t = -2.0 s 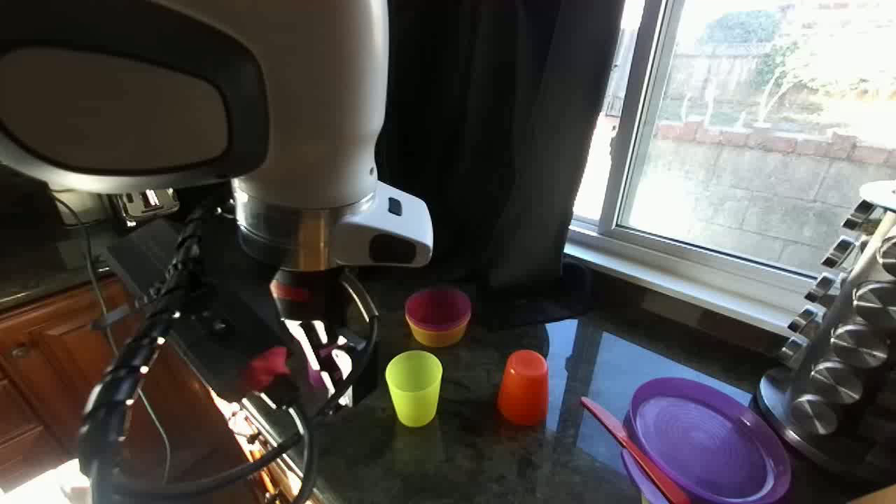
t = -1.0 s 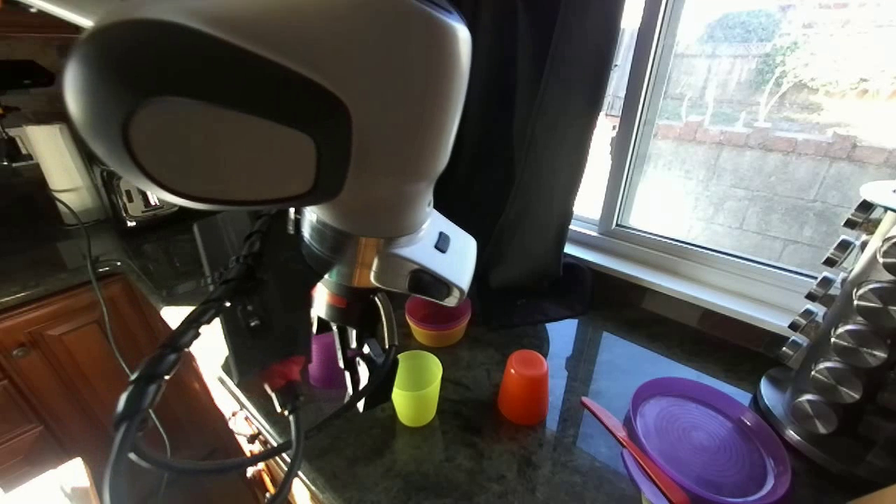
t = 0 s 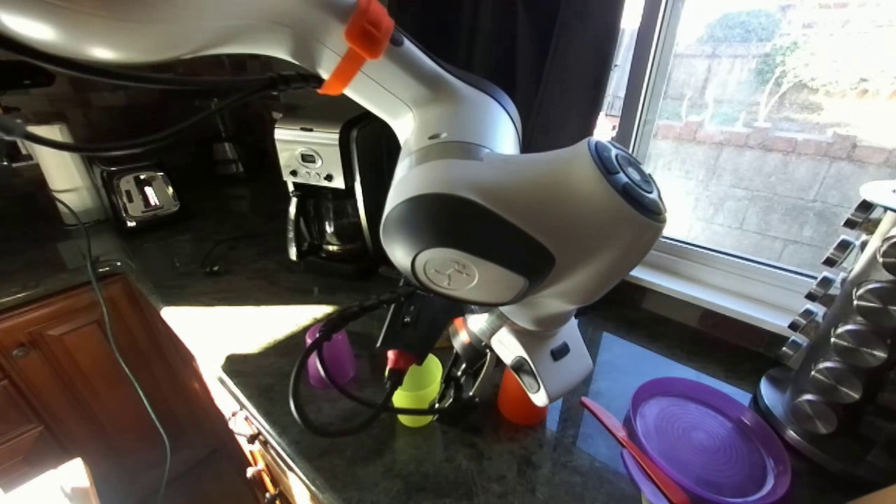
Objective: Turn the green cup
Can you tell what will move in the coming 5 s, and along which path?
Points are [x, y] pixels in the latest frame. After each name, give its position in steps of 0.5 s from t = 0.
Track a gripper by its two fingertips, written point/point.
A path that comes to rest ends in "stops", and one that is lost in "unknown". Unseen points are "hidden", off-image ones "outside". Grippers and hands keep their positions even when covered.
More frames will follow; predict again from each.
green cup: [414, 388] [414, 388] [414, 388] [414, 388] [414, 388] [414, 388] [414, 387] [415, 385] [419, 375] [424, 354] [425, 338]
gripper: [437, 410]/[450, 347] [441, 418]/[471, 369] [429, 420]/[462, 377] [421, 424]/[453, 382] [408, 426]/[438, 384] [402, 424]/[430, 385] [406, 427]/[435, 385] [408, 423]/[429, 393] [417, 414]/[436, 383] [431, 384]/[444, 351] [438, 369]/[447, 333]

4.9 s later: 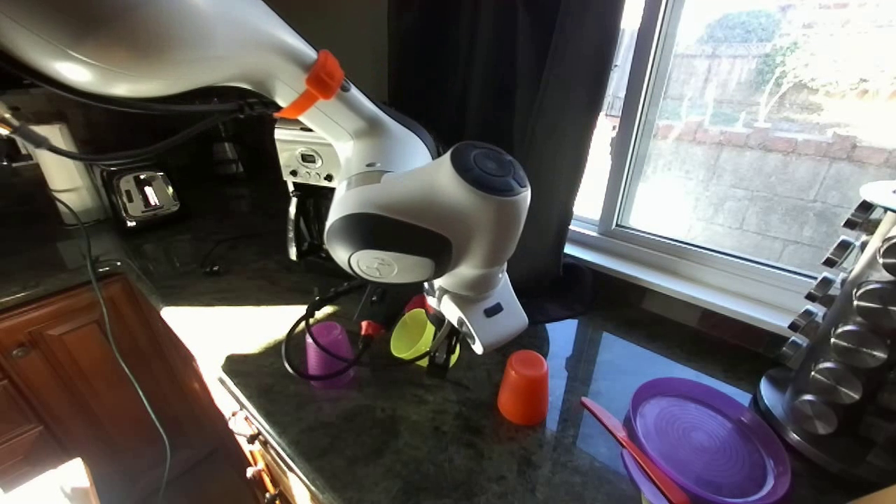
green cup: [424, 339] [430, 334] [437, 329] [444, 325] [463, 334] [467, 333] [474, 333] [478, 337] [483, 340] [487, 330] [491, 324]
gripper: [437, 371]/[446, 335] [458, 360]/[463, 321] [456, 343]/[457, 305] [461, 342]/[461, 304] [481, 350]/[475, 311] [484, 346]/[479, 306] [490, 346]/[488, 306] [494, 350]/[491, 310] [496, 352]/[492, 314] [501, 342]/[497, 306] [506, 334]/[503, 297]

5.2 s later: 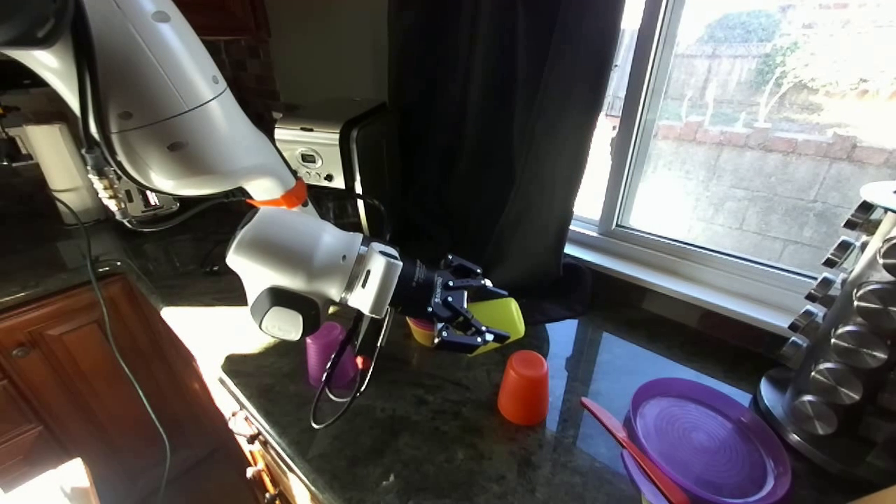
green cup: [491, 325] [499, 334] [503, 391] [495, 372] [487, 353] [480, 337] [477, 333] [480, 333] [481, 333] [469, 340] [452, 352]
purple cup: [330, 354] [330, 354] [330, 354] [323, 350] [315, 346] [309, 343] [306, 341] [301, 339] [293, 336] [286, 334] [285, 334]
gripper: [506, 334]/[503, 297] [511, 341]/[510, 302] [512, 405]/[522, 359] [522, 445]/[537, 396] [513, 382]/[523, 341] [488, 337]/[493, 305] [486, 331]/[490, 301] [492, 334]/[497, 303] [489, 335]/[493, 306] [487, 333]/[489, 306] [493, 342]/[494, 310]

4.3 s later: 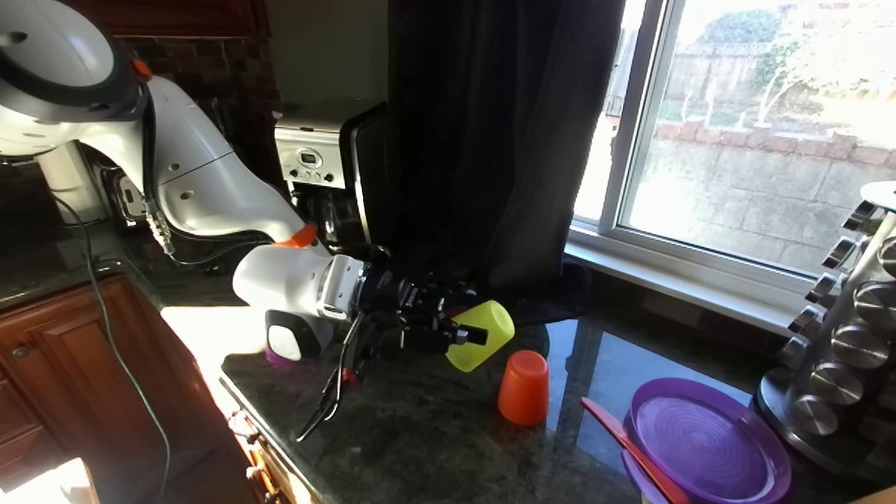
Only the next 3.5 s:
green cup: [477, 335] [460, 346] [443, 358] [434, 364] stops
gripper: [486, 334]/[490, 306] [491, 337]/[492, 309] [491, 343]/[492, 304] [489, 333]/[485, 292] [496, 331]/[481, 292] [489, 326]/[469, 290] [471, 316]/[449, 281] [431, 287]/[405, 248]

